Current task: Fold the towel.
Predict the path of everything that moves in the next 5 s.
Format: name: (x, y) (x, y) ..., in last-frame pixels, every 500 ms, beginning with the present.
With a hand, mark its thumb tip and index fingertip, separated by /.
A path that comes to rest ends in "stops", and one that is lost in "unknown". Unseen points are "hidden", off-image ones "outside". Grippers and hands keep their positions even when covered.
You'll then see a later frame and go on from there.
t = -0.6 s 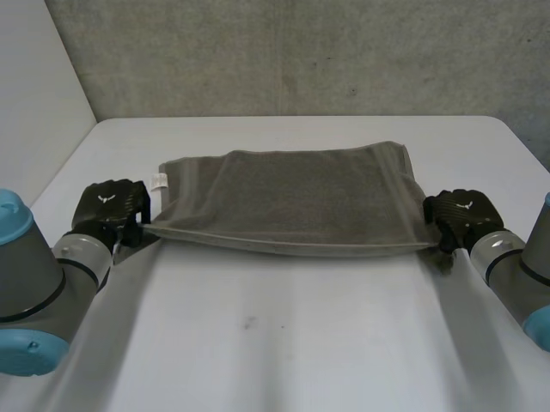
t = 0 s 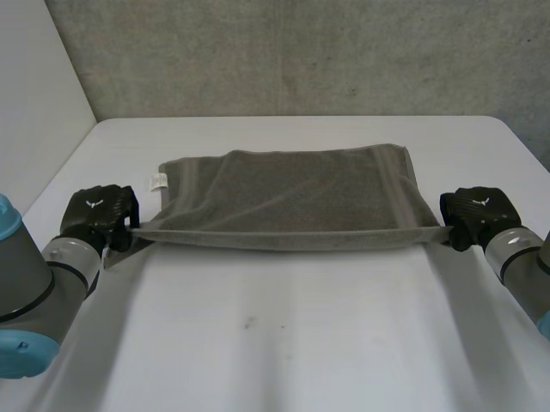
gray-brown towel: (290, 201) (299, 225) (308, 249) (299, 231) (301, 231) (302, 233) (316, 235) (386, 241) (364, 241) (343, 245) (332, 244)
left black robot hand: (127, 239)/(135, 227) (125, 252)/(137, 237) (123, 266)/(140, 247) (169, 202)/(179, 185) (174, 204)/(185, 174) (168, 212)/(181, 131) (176, 241)/(177, 156) (177, 245)/(179, 161) (177, 247)/(179, 162) (180, 250)/(182, 164) (183, 245)/(186, 156)
right black robot hand: (456, 242)/(447, 224) (485, 239)/(469, 218) (514, 237)/(491, 211) (434, 188)/(420, 170) (438, 183)/(425, 152) (464, 203)/(445, 140) (469, 259)/(454, 221) outside (325, 227)/(301, 202) (357, 248)/(326, 192) (338, 265)/(306, 211)

